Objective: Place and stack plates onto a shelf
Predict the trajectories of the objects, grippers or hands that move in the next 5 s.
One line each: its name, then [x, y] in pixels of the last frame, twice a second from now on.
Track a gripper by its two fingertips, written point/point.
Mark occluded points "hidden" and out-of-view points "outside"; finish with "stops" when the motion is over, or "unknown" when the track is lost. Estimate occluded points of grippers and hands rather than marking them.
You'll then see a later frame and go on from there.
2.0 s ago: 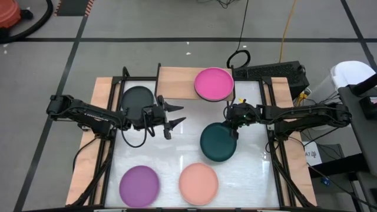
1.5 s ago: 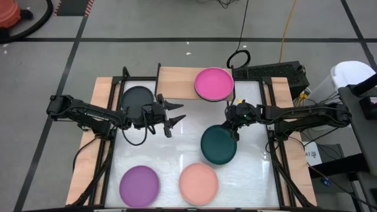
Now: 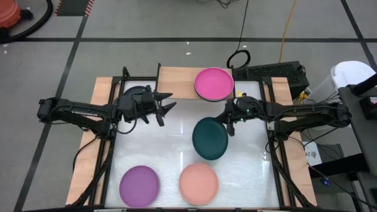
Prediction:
teal plate: [210, 138] [202, 128] [190, 113] [185, 97] [183, 79] [179, 78] [176, 77] [172, 76] [172, 77] [174, 75] [176, 75]
robot's left gripper: [173, 94]/[177, 103] [172, 94]/[176, 103] [163, 88]/[167, 97] [161, 91]/[165, 100] [159, 88]/[163, 97] [162, 88]/[166, 97] [162, 88]/[166, 97] [156, 85]/[162, 93] [154, 84]/[160, 91] [156, 87]/[161, 95] [156, 87]/[161, 95]
robot's right gripper: [214, 119]/[214, 119] [208, 107]/[208, 107] [197, 94]/[197, 94] [191, 80]/[191, 80] [194, 64]/[194, 64] [188, 59]/[188, 59] [188, 59]/[188, 59] [183, 62]/[183, 62] [182, 63]/[182, 63] [185, 63]/[185, 63] [187, 65]/[187, 64]

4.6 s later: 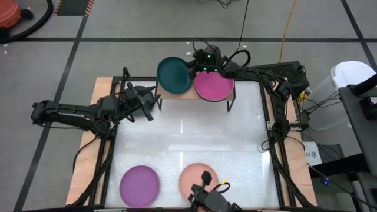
dark gray plate: [137, 103] [137, 103] [137, 103] [137, 103] [137, 103] [137, 103] [137, 102] [137, 102] [136, 102] [131, 86] [157, 77]
robot's left gripper: [156, 87]/[161, 95] [156, 87]/[161, 95] [156, 87]/[161, 95] [158, 91]/[163, 99] [165, 100]/[170, 108] [152, 111]/[157, 118] [142, 112]/[146, 119] [141, 110]/[145, 115] [143, 113]/[143, 114] [140, 97]/[140, 97] [167, 81]/[168, 82]
robot's right gripper: [186, 64]/[186, 64] [187, 65]/[187, 64] [190, 58]/[190, 57] [205, 86]/[206, 81] [224, 116]/[225, 110] [229, 119]/[229, 113] stops

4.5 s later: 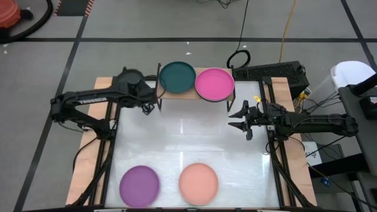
dark gray plate: [131, 86] [157, 77] [178, 71] [179, 77] stops
robot's left gripper: [140, 97]/[140, 97] [167, 81]/[168, 82] [178, 84]/[178, 85] [179, 84]/[180, 88] [174, 78]/[178, 87] [182, 90]/[185, 100] [176, 98]/[179, 108] [174, 103]/[177, 111] [172, 98]/[175, 105] [172, 99]/[176, 106] [173, 103]/[176, 110]

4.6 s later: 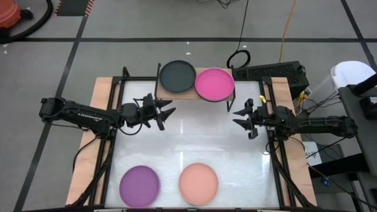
peach plate: [199, 184] [199, 184] [199, 184] [199, 184] [199, 184] [199, 184] [199, 184] [199, 184] [199, 183] [199, 179] [199, 173]
robot's right gripper: [233, 119]/[232, 113] [226, 131]/[225, 126] [215, 143]/[214, 137] [206, 152]/[204, 146] [200, 160]/[197, 155] [199, 165]/[197, 159] [202, 169]/[198, 160] [203, 171]/[200, 162] [199, 169]/[196, 160] [199, 166]/[198, 161] [198, 157]/[198, 157]

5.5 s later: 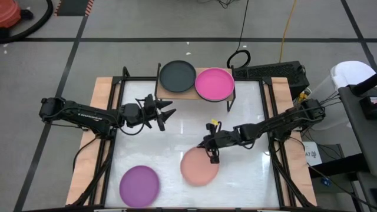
peach plate: [200, 166] [199, 162] [192, 138] [188, 112] [185, 85] [181, 67] [178, 67] [178, 75] stops
robot's left gripper: [173, 102]/[176, 110] [171, 100]/[174, 108] [167, 96]/[171, 104] [162, 94]/[166, 102] [161, 93]/[165, 101] [157, 92]/[162, 100] [157, 93]/[162, 100] [161, 100]/[165, 108] [163, 132]/[164, 140] [154, 160]/[151, 168] [148, 163]/[146, 170]
robot's right gripper: [197, 146]/[197, 146] [197, 142]/[197, 142] [196, 119]/[196, 119] [198, 90]/[198, 90] [201, 62]/[201, 62] [191, 47]/[191, 47] [188, 51]/[189, 50] [191, 60]/[191, 57] [214, 95]/[213, 89] [227, 114]/[226, 109] [227, 120]/[226, 115]

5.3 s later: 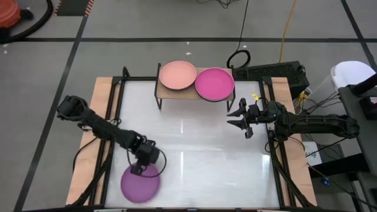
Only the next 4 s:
purple plate: [140, 182] [170, 127] [179, 74] [177, 68] [177, 72] stops
robot's left gripper: [149, 164]/[149, 164] [167, 112]/[167, 112] [167, 58]/[167, 58] [164, 57]/[164, 57] [163, 59]/[166, 61] [162, 54]/[166, 58] [160, 61]/[163, 66] [155, 84]/[156, 88] [152, 93]/[153, 97]
robot's right gripper: [227, 120]/[226, 115] [226, 115]/[226, 110] [226, 116]/[226, 111] [226, 116]/[226, 111] [226, 116]/[226, 111] [227, 116]/[227, 111] [232, 117]/[233, 112] [236, 113]/[237, 108] [237, 115]/[238, 110]

